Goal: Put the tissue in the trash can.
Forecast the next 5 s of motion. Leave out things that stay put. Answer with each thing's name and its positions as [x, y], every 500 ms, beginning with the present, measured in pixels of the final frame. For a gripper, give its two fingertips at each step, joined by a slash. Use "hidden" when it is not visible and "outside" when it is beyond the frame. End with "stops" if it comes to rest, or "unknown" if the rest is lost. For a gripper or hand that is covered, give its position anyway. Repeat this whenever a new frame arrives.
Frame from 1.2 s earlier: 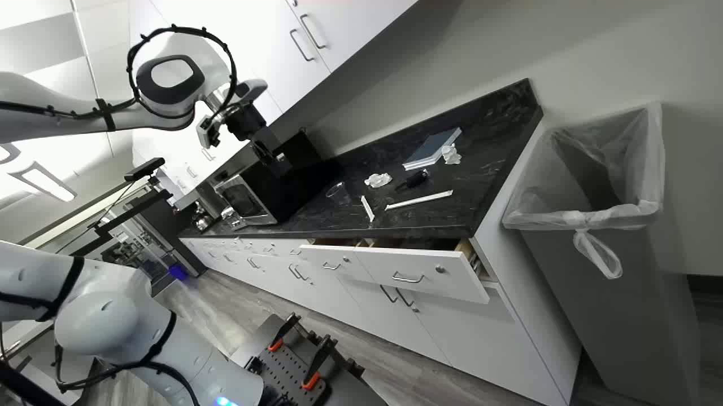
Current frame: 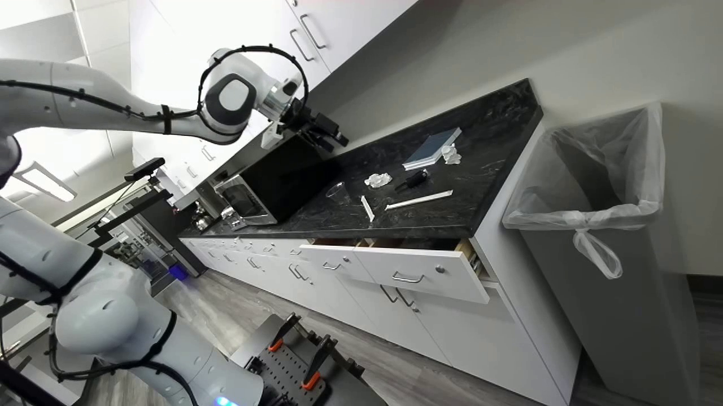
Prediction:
crumpled white tissue: [451, 155] [451, 155] [451, 155] [451, 155] [451, 155] [451, 155] [451, 154] [451, 152] [456, 147] [483, 131] [518, 121]
gripper: [347, 143]/[333, 149] [385, 132]/[369, 139] [389, 130]/[373, 137] [413, 137]/[396, 142] [433, 142]/[416, 145] [445, 142]/[427, 144] [451, 147]/[434, 148] [450, 149]/[444, 150] [450, 148]/[449, 148] [474, 125]/[474, 125] [511, 120]/[510, 120]

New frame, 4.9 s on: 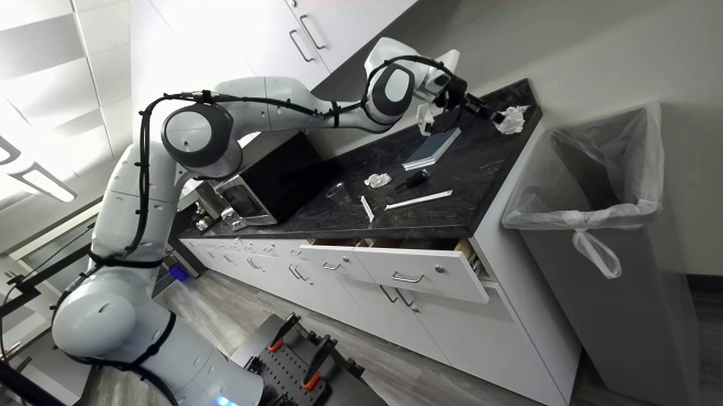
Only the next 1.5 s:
crumpled white tissue: [512, 120] [534, 124] hidden hidden
gripper: [502, 119]/[501, 119] [526, 123]/[523, 120] [526, 127]/[519, 114] [523, 125]/[514, 108]

